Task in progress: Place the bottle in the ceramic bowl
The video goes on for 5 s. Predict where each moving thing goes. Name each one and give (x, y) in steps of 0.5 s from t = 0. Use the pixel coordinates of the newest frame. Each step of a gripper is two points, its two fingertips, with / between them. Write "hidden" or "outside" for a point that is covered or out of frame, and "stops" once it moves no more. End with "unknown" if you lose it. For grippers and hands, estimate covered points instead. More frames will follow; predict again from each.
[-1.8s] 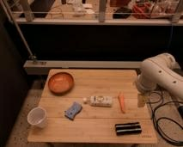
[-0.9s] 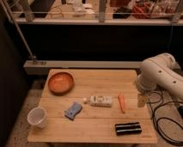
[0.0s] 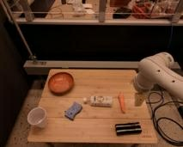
robot's right gripper: (139, 105)/(133, 84) (133, 103)/(128, 83) (125, 102)/(121, 82) (118, 103)/(115, 82) (112, 104)/(109, 83) (108, 105)/(105, 85) (105, 106)/(102, 87) (103, 108)/(100, 89) (102, 110)/(99, 92) (101, 112)/(99, 94) (101, 113)/(99, 97)

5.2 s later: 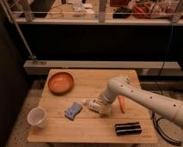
clear plastic bottle with white label: (98, 106) (97, 106) (97, 106) (95, 100) (92, 95) (88, 91) (83, 87) (78, 85) (73, 84) (71, 82) (69, 82)
robot's right gripper: (101, 112)/(100, 100) (101, 109)/(101, 107) (101, 105)/(101, 104) (100, 101)/(100, 100) (98, 97)/(97, 95) (93, 91)/(93, 89) (88, 88)/(88, 87) (82, 86)/(82, 85) (78, 84)/(78, 83) (76, 83)/(76, 82) (74, 82)/(73, 81)

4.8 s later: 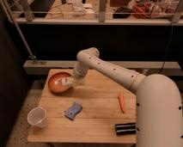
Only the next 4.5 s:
clear plastic bottle with white label: (70, 82) (69, 81) (68, 81) (67, 80) (66, 80) (65, 80) (65, 80) (64, 81) (64, 81) (64, 82)
robot's right gripper: (74, 82)/(74, 81) (73, 82)/(73, 80) (72, 81)/(72, 80) (71, 81)/(71, 80) (70, 81)/(70, 80) (70, 81)/(69, 80) (70, 81)/(69, 80) (69, 82)/(69, 80) (69, 85)/(68, 77) (69, 87)/(68, 77)

